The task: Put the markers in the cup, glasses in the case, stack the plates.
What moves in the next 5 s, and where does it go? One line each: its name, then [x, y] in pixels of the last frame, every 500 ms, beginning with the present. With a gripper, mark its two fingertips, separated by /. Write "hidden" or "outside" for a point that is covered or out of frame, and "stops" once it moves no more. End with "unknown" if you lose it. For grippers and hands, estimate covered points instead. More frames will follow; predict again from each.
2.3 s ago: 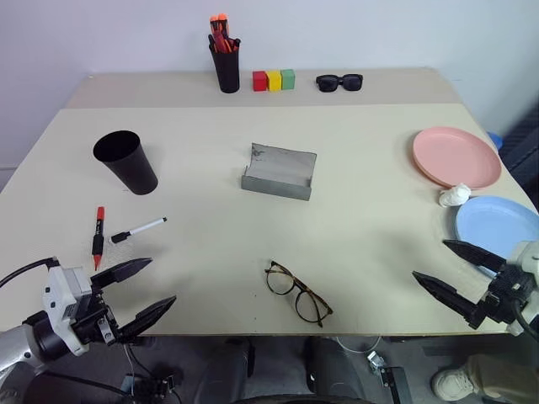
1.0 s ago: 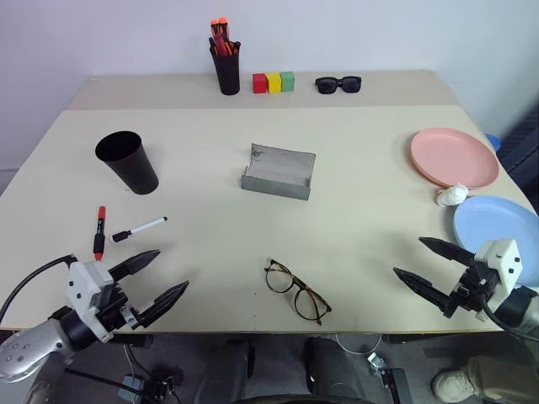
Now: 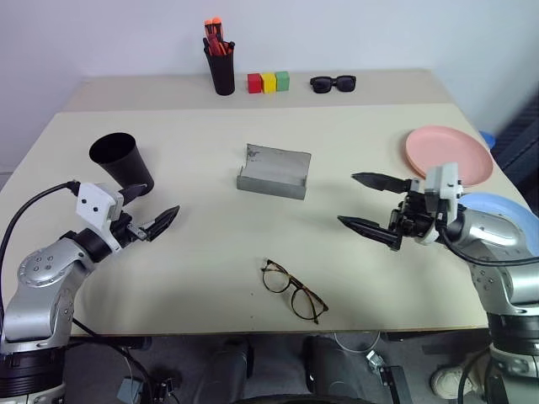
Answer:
white marker with black cap: [138, 230] [133, 232] [129, 233] [129, 233] [129, 233] [125, 235] [123, 236] [135, 235] [153, 198] [136, 126] [81, 102]
grey glasses case: [278, 172] [272, 172] [267, 172] stops
tortoiseshell glasses: [297, 292] [292, 291] [289, 290] stops
left gripper: [147, 185]/[179, 206] [143, 189]/[171, 213] [139, 196]/[162, 224] [133, 206]/[150, 236] [125, 208]/[139, 239] [130, 214]/[138, 246] [128, 224]/[134, 251] [137, 229]/[141, 243] [155, 194]/[158, 199] [136, 122]/[141, 125] [78, 100]/[86, 100]
right gripper: [351, 175]/[337, 216] [308, 182]/[303, 228] [283, 193]/[284, 240] [284, 209]/[285, 252] [284, 209]/[286, 252] [284, 209]/[285, 251] [285, 210]/[285, 252] [285, 209]/[285, 252] [282, 200]/[281, 243] [276, 176]/[270, 218] [271, 156]/[263, 199]

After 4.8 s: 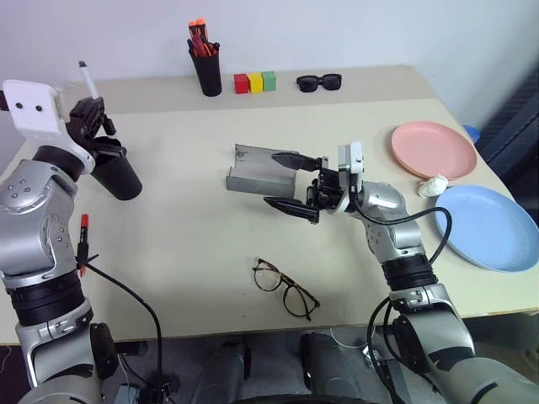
white marker with black cap: [98, 99] [56, 106] [82, 131] hidden hidden hidden hidden hidden hidden hidden hidden
red and black marker: [82, 247] [82, 247] hidden hidden [82, 247] [82, 247] [82, 247] [83, 245] [85, 243] [88, 242] [149, 237]
left gripper: [95, 98]/[103, 98] [52, 104]/[60, 103] [77, 131]/[86, 130] [62, 139]/[110, 133] [10, 158]/[59, 140] [52, 252]/[98, 242] [60, 246]/[99, 242] [65, 237]/[97, 237] [73, 236]/[94, 236] [81, 237]/[89, 236] [152, 231]/[157, 240]
right gripper: [271, 156]/[263, 199] [271, 156]/[263, 199] [270, 157]/[262, 198] [270, 156]/[262, 197] [270, 157]/[261, 199] [267, 191]/[268, 232] [264, 199]/[266, 243] [263, 200]/[265, 243] [264, 200]/[265, 243] [267, 201]/[266, 244] [269, 199]/[268, 242]

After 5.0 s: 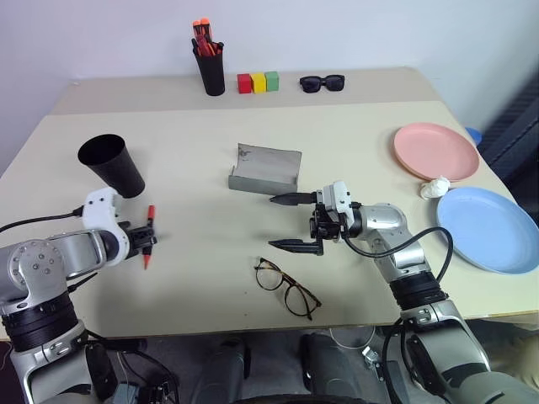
red and black marker: [149, 237] [170, 145] [109, 91] [78, 110] [71, 110] [76, 113] [85, 114] [93, 120] hidden [111, 158] [111, 158]
left gripper: [152, 231]/[157, 240] [166, 146]/[174, 147] [104, 97]/[114, 98] [73, 110]/[83, 109] [67, 109]/[75, 108] [72, 112]/[81, 110] [79, 112]/[90, 110] [77, 113]/[102, 110] [90, 108]/[139, 107] [190, 94]/[227, 111] [232, 148]/[248, 180]
right gripper: [269, 199]/[268, 242] [275, 187]/[269, 225] [273, 173]/[265, 211] [268, 174]/[261, 210] [269, 173]/[262, 210] [273, 166]/[264, 202] [275, 157]/[263, 191] [275, 156]/[263, 191] [283, 158]/[270, 192] [321, 170]/[301, 201] [334, 176]/[311, 206]

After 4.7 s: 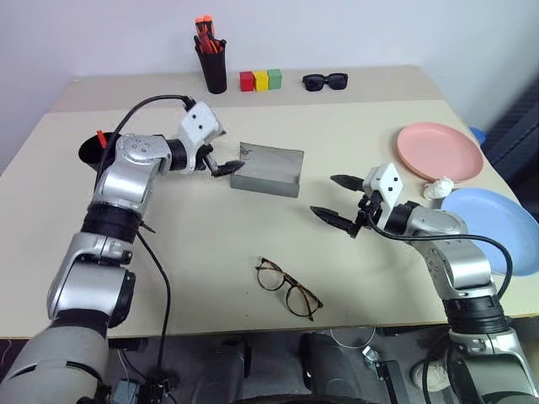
grey glasses case: [268, 171] [268, 171] [269, 167] [269, 170] [263, 187] [257, 198] [257, 202] [259, 201] [263, 202] stops
left gripper: [221, 131]/[245, 163] [240, 160]/[250, 191] [244, 174]/[249, 188] [248, 182]/[250, 189] [243, 201]/[245, 207] [238, 212]/[241, 219] [240, 217]/[243, 224] [244, 218]/[246, 225] [247, 219]/[250, 226] [252, 199]/[256, 222] [258, 185]/[265, 221]
right gripper: [330, 177]/[310, 207] [336, 176]/[312, 205] [344, 175]/[318, 203] [348, 172]/[321, 199] [350, 170]/[324, 198] [353, 169]/[326, 198] [353, 172]/[326, 199] [353, 173]/[327, 200] [353, 177]/[327, 204] [354, 183]/[330, 211] [350, 215]/[335, 248]

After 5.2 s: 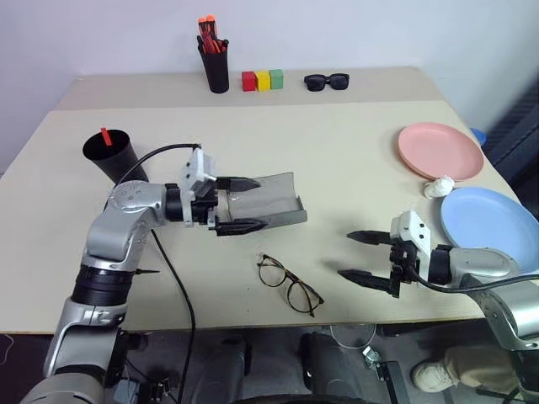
tortoiseshell glasses: [289, 288] [289, 288] [289, 288] [289, 288] [287, 289] [285, 291] [282, 289] [291, 270] [324, 230] [328, 190] [291, 173]
left gripper: [261, 184]/[269, 222] [253, 226]/[245, 274] [261, 236]/[250, 280] [270, 236]/[259, 280] [269, 238]/[256, 282] [267, 241]/[254, 284] [266, 242]/[253, 285] [267, 240]/[255, 284] [270, 236]/[261, 279] [269, 233]/[266, 276] [264, 234]/[264, 278]
right gripper: [346, 235]/[337, 271] [323, 249]/[320, 288] [314, 256]/[313, 294] [303, 258]/[302, 292] [298, 269]/[296, 292] [292, 280]/[290, 292] [287, 284]/[286, 292] [297, 266]/[296, 272] [329, 229]/[328, 235] [334, 192]/[333, 197] [297, 175]/[296, 180]

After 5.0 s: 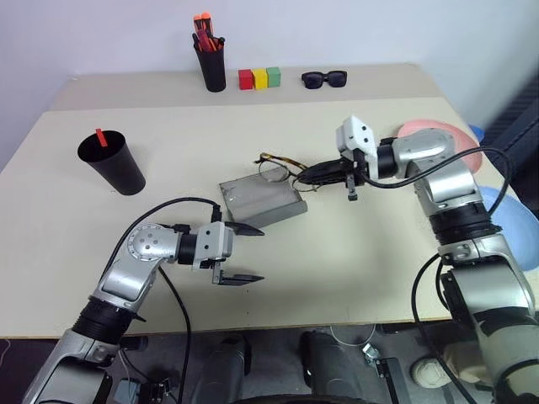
tortoiseshell glasses: [291, 173] [260, 183] [259, 193] [260, 201] [260, 209] [262, 209] stops
left gripper: [264, 234]/[264, 278] [239, 219]/[253, 260] [206, 227]/[229, 261] [200, 221]/[226, 253] [202, 207]/[230, 239] [183, 160]/[218, 178] [199, 163]/[203, 167] [213, 153]/[218, 157] [231, 158]/[235, 162] [244, 169]/[248, 174] [237, 166]/[241, 170]
right gripper: [297, 175]/[296, 180] [268, 183]/[267, 189] [266, 193]/[265, 198] [265, 190]/[267, 205] [264, 181]/[270, 210] [304, 150]/[296, 178] [324, 175]/[309, 204] [331, 189]/[314, 216] [339, 200]/[320, 226] [339, 200]/[320, 225] [334, 200]/[315, 225]

